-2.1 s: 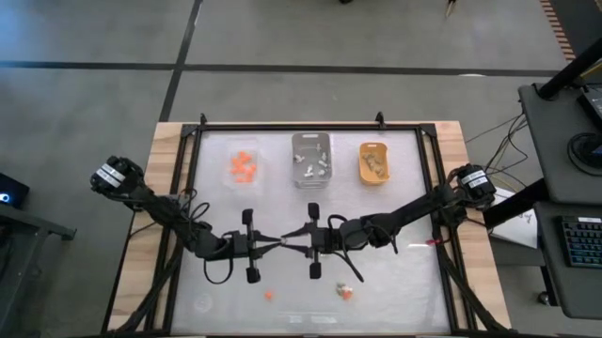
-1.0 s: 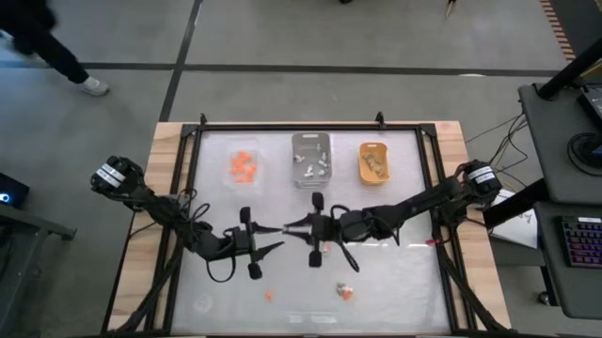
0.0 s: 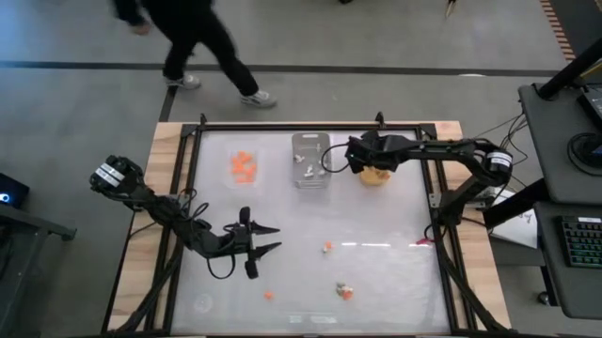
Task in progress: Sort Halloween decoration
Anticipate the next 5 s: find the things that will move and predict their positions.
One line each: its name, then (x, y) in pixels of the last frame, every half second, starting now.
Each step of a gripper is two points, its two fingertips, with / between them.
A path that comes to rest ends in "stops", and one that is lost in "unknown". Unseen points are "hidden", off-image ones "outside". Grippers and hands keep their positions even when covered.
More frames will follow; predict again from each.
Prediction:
robot's left gripper: (280, 232)/(281, 243) (280, 232)/(281, 243) (279, 233)/(281, 244) (279, 234)/(281, 243) (278, 234)/(281, 243) (274, 227)/(277, 237) (272, 225)/(274, 235) (272, 225)/(275, 235) (270, 226)/(272, 237) (268, 232)/(270, 243) (268, 234)/(269, 245)
robot's right gripper: (372, 153)/(376, 152) (359, 160)/(367, 156) (333, 192)/(339, 186) (327, 236)/(331, 228) (327, 246)/(331, 240) (324, 245)/(329, 240) (322, 244)/(328, 239) (326, 241)/(326, 241) (323, 236)/(323, 236) (325, 247)/(325, 247) (331, 241)/(331, 241)

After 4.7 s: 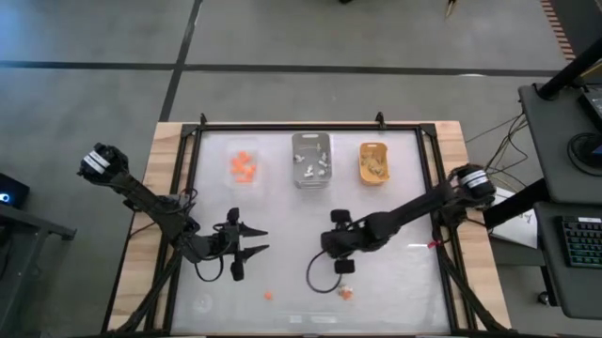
small orange pumpkin: hidden (333, 245) (333, 245) (332, 244) (329, 239) (326, 232) stops
robot's left gripper: (268, 234)/(269, 245) (267, 232)/(269, 243) (254, 222)/(255, 234) (257, 225)/(258, 237) (262, 230)/(263, 242) (262, 231)/(263, 243) (282, 237)/(283, 244) (309, 236)/(309, 236) (320, 237)/(320, 237) (320, 232)/(320, 232) (321, 232)/(321, 232)
robot's right gripper: (328, 244)/(328, 244) (332, 243)/(332, 240) (332, 247)/(332, 235) (332, 245)/(332, 236) (332, 240)/(332, 237) (329, 233)/(329, 232) (329, 237)/(329, 237) (330, 231)/(330, 231) (331, 231)/(332, 231) stops

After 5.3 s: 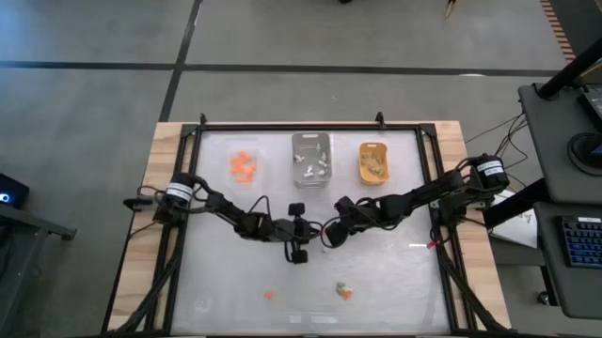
small orange pumpkin: (325, 234) (325, 234) (324, 234) (323, 234) (323, 234) (323, 232) (317, 227) (310, 227) (306, 231) stops
robot's left gripper: (321, 233)/(321, 233) (320, 233)/(320, 233) (320, 233)/(320, 233) (320, 233)/(320, 233) (320, 233)/(320, 233) (320, 233)/(320, 233) (309, 224)/(309, 226) (278, 220)/(278, 225) (303, 229)/(301, 245) (301, 228)/(300, 235) (301, 231)/(301, 232)
robot's right gripper: (326, 232)/(333, 227) (327, 234)/(334, 228) (324, 234)/(331, 229) (321, 234)/(327, 229) (324, 231)/(325, 230) (324, 230)/(324, 230) (322, 225)/(322, 225) (306, 230)/(306, 230) stops

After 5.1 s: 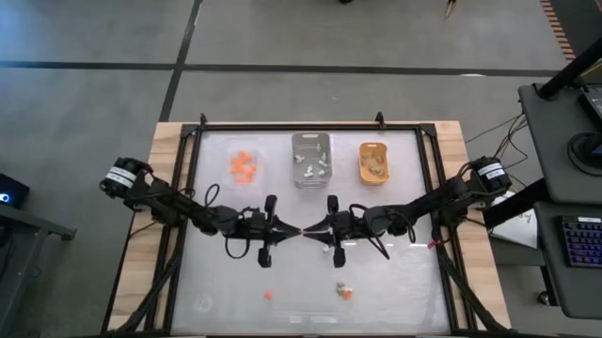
small orange pumpkin: (302, 232) hidden hidden hidden hidden (239, 163) stops
robot's left gripper: (301, 231)/(301, 232) (287, 202)/(287, 202) (240, 161)/(240, 161) (233, 154)/(238, 157) (263, 179)/(267, 186) (265, 207)/(268, 215) stops
robot's right gripper: (304, 234)/(303, 232) (306, 222)/(308, 214) (306, 220)/(309, 212) (305, 224)/(308, 216) (313, 241)/(315, 234) (325, 247)/(327, 240) (340, 264)/(338, 255) (329, 255)/(327, 243) (328, 251)/(326, 240) (324, 254)/(323, 244) (323, 251)/(323, 249)

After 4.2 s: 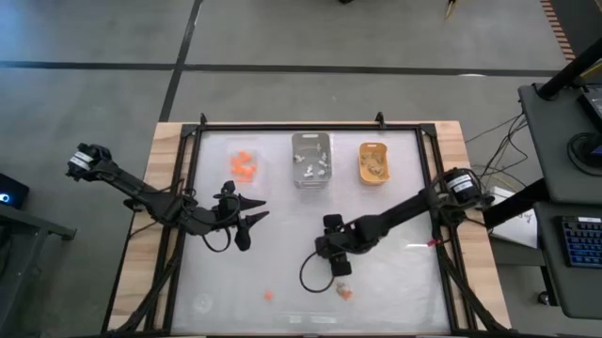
robot's left gripper: (266, 204)/(269, 212) (266, 204)/(269, 212) (266, 204)/(268, 212) (266, 204)/(268, 212) (266, 204)/(268, 212) (266, 204)/(268, 212) (266, 204)/(268, 212) (266, 205)/(269, 213) (272, 226)/(274, 234) (269, 274)/(268, 283) (270, 290)/(268, 303)
robot's right gripper: (326, 255)/(324, 243) (324, 252)/(323, 247) (321, 248)/(321, 246) (305, 201)/(305, 199) (311, 149)/(312, 148) (309, 148)/(313, 143) (302, 152)/(307, 145) (296, 181)/(297, 173) (294, 209)/(294, 201) (302, 231)/(301, 222) (315, 251)/(314, 243)

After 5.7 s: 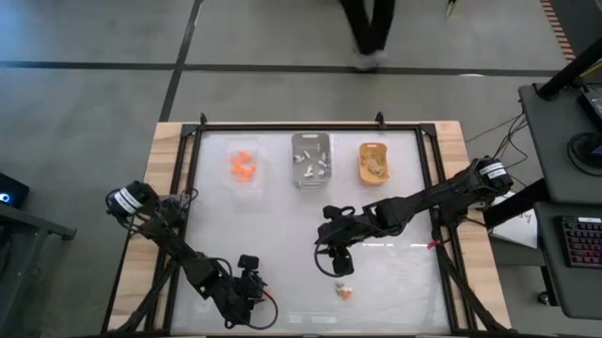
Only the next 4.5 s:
small orange pumpkin: (269, 296) (267, 294) (267, 293) (266, 288) (263, 275) (260, 266) stops
robot's left gripper: (266, 287)/(264, 299) (265, 289)/(263, 297) (263, 293)/(263, 294) (265, 293)/(265, 293) (266, 279)/(266, 279) (259, 263)/(259, 263) (260, 269)/(261, 272) (258, 261)/(260, 273) (258, 263)/(260, 272) (258, 266)/(259, 268)

